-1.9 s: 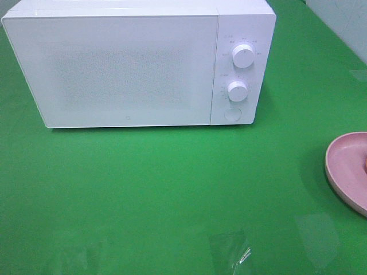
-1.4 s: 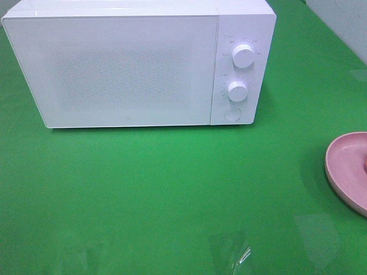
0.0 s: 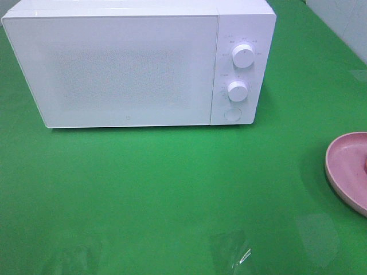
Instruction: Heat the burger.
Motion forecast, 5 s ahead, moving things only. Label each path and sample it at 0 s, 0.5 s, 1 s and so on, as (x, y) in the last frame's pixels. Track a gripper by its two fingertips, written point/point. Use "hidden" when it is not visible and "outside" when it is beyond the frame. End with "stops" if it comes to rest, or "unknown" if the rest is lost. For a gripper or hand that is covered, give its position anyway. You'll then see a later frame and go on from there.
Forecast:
black robot gripper: outside outside outside (327, 33)/(332, 33) (288, 60)/(293, 60) (261, 87)/(266, 87) (253, 98)/(258, 99) (255, 111)/(259, 115) (250, 115)/(251, 120) (241, 136)/(242, 141) (250, 130)/(251, 135)

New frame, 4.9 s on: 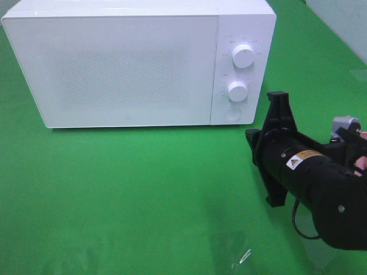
white microwave door: (117, 71) (117, 71) (117, 71) (117, 71) (117, 71) (117, 71) (116, 74) (97, 100) (75, 115) (71, 117) (70, 118)
black robot gripper: (251, 132)/(252, 137) (247, 121)/(248, 127) (234, 117)/(235, 122) (236, 113)/(237, 117) (234, 112)/(235, 117) (232, 112)/(233, 116) (230, 111)/(230, 116) (228, 111)/(229, 116) (228, 111)/(229, 116) (225, 115)/(226, 119) (225, 121)/(227, 126)

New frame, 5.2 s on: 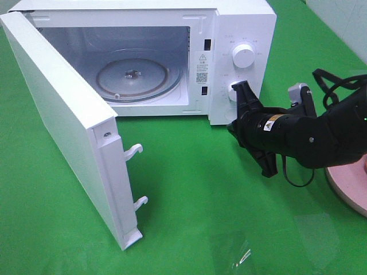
black robot gripper: (230, 125)/(232, 129) (238, 136)/(241, 138) (262, 175)/(269, 176) (301, 203)/(314, 200) (327, 189)/(355, 177) (323, 185)/(361, 171) (320, 190)/(364, 174) (316, 201)/(360, 185) (316, 202)/(354, 189) (328, 196)/(346, 189) (337, 192)/(345, 185)

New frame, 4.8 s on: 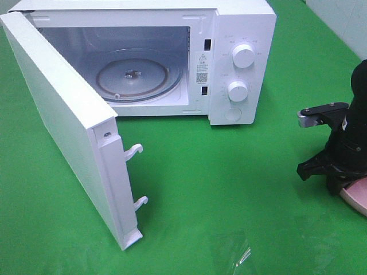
pink plate: (366, 175) (366, 170) (366, 164) hidden (366, 156) (366, 167) (362, 173) (353, 171) (326, 163) (294, 153) (267, 139)
burger with lettuce: hidden hidden hidden hidden hidden hidden hidden (357, 139) (325, 130) (285, 119) (253, 104)
black robot gripper: (334, 194)/(342, 187) (343, 188)/(351, 182) (353, 182)/(359, 176) (359, 179)/(365, 172) (363, 179)/(366, 172) (366, 193)/(366, 186) (360, 202)/(361, 194) (348, 202)/(351, 193) (333, 192)/(335, 183) (317, 180)/(319, 170) (298, 165)/(298, 155)

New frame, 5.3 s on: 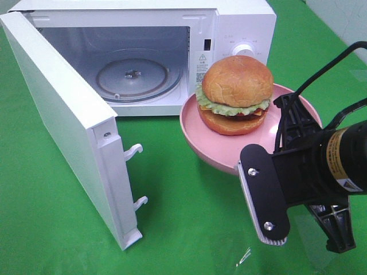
pink plate: (251, 129) (236, 135) (218, 151) (193, 139) (168, 127) (150, 117) (138, 108) (130, 100) (127, 94) (127, 86) (130, 80)
burger with lettuce: (235, 95) (220, 104) (200, 122) (175, 112) (151, 101) (135, 92) (123, 84) (116, 77) (115, 74) (117, 66) (122, 59)
black robot gripper: (285, 155)/(285, 145) (281, 159)/(281, 150) (272, 173)/(272, 163) (242, 159)/(242, 149) (213, 145)/(213, 136) (190, 133)/(190, 124) (173, 124)/(173, 115) (157, 116)/(157, 108) (148, 110)/(148, 102) (143, 102)/(143, 95) (142, 97)/(142, 90)

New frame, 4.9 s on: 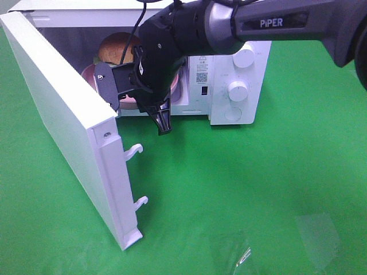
black robot gripper: (142, 97)/(142, 90) (142, 98)/(142, 91) (138, 104)/(136, 78) (143, 107)/(141, 75) (148, 111)/(145, 72) (159, 118)/(156, 70) (177, 129)/(175, 72) (198, 136)/(205, 90) (244, 122)/(251, 105) (338, 143)/(344, 123) outside

